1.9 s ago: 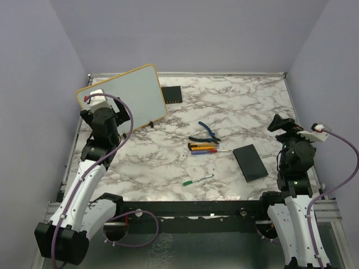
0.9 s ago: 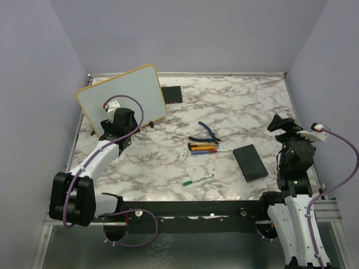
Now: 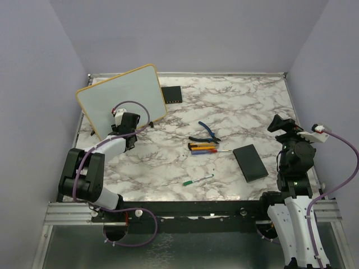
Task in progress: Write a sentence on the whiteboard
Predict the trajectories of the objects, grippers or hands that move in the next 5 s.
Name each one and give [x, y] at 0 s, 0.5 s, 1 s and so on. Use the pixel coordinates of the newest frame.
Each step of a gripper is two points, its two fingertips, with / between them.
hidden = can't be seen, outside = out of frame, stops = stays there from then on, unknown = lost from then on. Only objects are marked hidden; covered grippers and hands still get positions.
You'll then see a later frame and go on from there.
yellow-framed whiteboard: [125, 101] [125, 101] [125, 101] [125, 101] [129, 102] [139, 105] [152, 113] [157, 117] stops
robot's left gripper: [121, 139]/[129, 137] [121, 137]/[128, 135] [122, 137]/[127, 136] [123, 136]/[125, 136] [129, 136]/[131, 136] [138, 140]/[140, 140] [148, 148]/[150, 148] [154, 153]/[155, 153] [155, 156]/[163, 153] [167, 162]/[182, 164] [183, 177]/[194, 187]

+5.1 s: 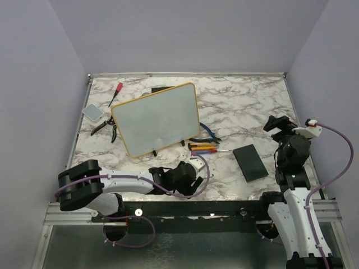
white marker pen: [200, 179] hidden [203, 184] hidden hidden [200, 152] [199, 160] [201, 160] [201, 160] hidden hidden
robot's left gripper: [185, 180]/[195, 190] [189, 184]/[197, 194] [189, 185]/[195, 191] [191, 188]/[191, 188] [194, 169]/[194, 169] [189, 160]/[189, 160] [191, 166]/[191, 166] stops
robot's right gripper: [273, 116]/[290, 127] [273, 116]/[290, 127] [273, 116]/[290, 127] [273, 116]/[289, 127] [248, 116]/[265, 121] [222, 134]/[226, 133] [208, 151]/[211, 150] [206, 156]/[208, 155] [204, 159]/[206, 158] [203, 160]/[204, 159] [203, 161]/[204, 161]

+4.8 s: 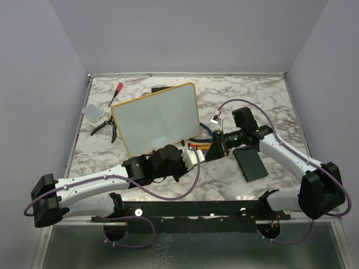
white marker pen: hidden hidden hidden [201, 131] [203, 115] [204, 113] [204, 115] [203, 116] [203, 116] [203, 119] [202, 121]
green marker cap: hidden hidden hidden [190, 128] [193, 109] [193, 107] [192, 109] [191, 111] [190, 111] [191, 113] [190, 116]
robot's left gripper: [192, 168]/[192, 168] [192, 168]/[192, 168] [183, 152]/[192, 168] [175, 121]/[191, 127] [178, 112]/[188, 108] [188, 109]/[194, 105] [189, 107]/[192, 104] [187, 106]/[190, 103] [191, 105]/[191, 105] [190, 105]/[190, 105] [188, 107]/[189, 107]
robot's right gripper: [203, 161]/[204, 160] [204, 161]/[204, 161] [203, 154]/[203, 154] [205, 131]/[205, 131] [208, 115]/[208, 114] [207, 115]/[207, 114] [206, 116]/[206, 115] [205, 117]/[205, 116] [204, 117]/[204, 117] stops

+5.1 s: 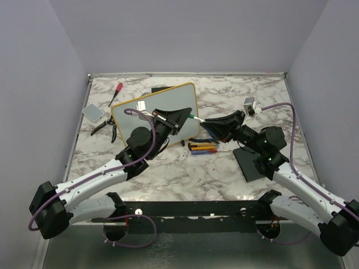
white marker pen: [202, 121] [199, 120] [206, 117] [222, 111] [233, 110] [234, 111] [233, 111] [236, 112] [235, 113] [234, 114] [228, 115]
green marker cap: [190, 116] [182, 113] [166, 105] hidden hidden hidden hidden [186, 169] stops
robot's left gripper: [188, 107]/[188, 107] [181, 106]/[181, 106] [165, 99]/[165, 98] [185, 110]/[186, 110] [194, 160]/[194, 161] [190, 173]/[190, 173] [190, 170]/[195, 174] [190, 154]/[204, 164] [184, 101]/[200, 110] [139, 73]/[156, 77] [106, 94]/[121, 91]
robot's right gripper: [205, 120]/[205, 119] [205, 121]/[206, 120] [210, 118]/[211, 117] [229, 106]/[230, 105] [234, 110]/[235, 110] [235, 111]/[236, 111] [234, 112]/[235, 112] [236, 113]/[237, 113] [237, 113]/[238, 112] [234, 114]/[235, 114] [228, 115]/[229, 115]

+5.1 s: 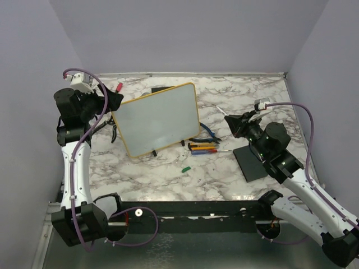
white marker pen: [227, 115] [221, 118] [212, 122] [206, 124] [204, 123] [204, 123] [204, 123] [195, 126] [181, 129] [161, 129] [153, 130]
robot's left gripper: [107, 97]/[122, 95] [111, 109]/[125, 107] [115, 109]/[127, 108] [115, 110]/[126, 110] [118, 116]/[126, 116] [125, 120]/[132, 120] [125, 124]/[131, 123] [122, 126]/[132, 125] [121, 125]/[129, 124] [124, 125]/[130, 124] [125, 125]/[130, 125]
robot's right gripper: [227, 115]/[228, 115] [221, 119]/[222, 118] [214, 123]/[215, 123] [206, 124]/[207, 124] [205, 124]/[206, 123] [206, 124]/[206, 123] [206, 124]/[206, 123] [204, 125]/[204, 124] [182, 130]/[183, 130] [162, 128]/[163, 127] [154, 131]/[155, 130]

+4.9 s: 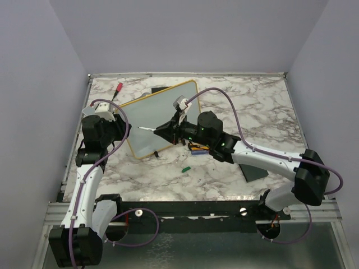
white marker pen: [153, 130] [150, 128] [148, 128] [145, 125] [141, 119] [139, 118] [137, 116] [137, 116] [140, 122] [141, 121] [141, 116]
robot's right gripper: [155, 130]/[155, 130] [151, 129]/[152, 128] [149, 129]/[149, 128] [147, 128]/[147, 127] [142, 119]/[143, 119] [138, 119]/[139, 118] [137, 117]/[137, 116] [138, 116]/[139, 116] [141, 126]/[142, 125] [142, 121]/[143, 120] [141, 115]/[142, 114]

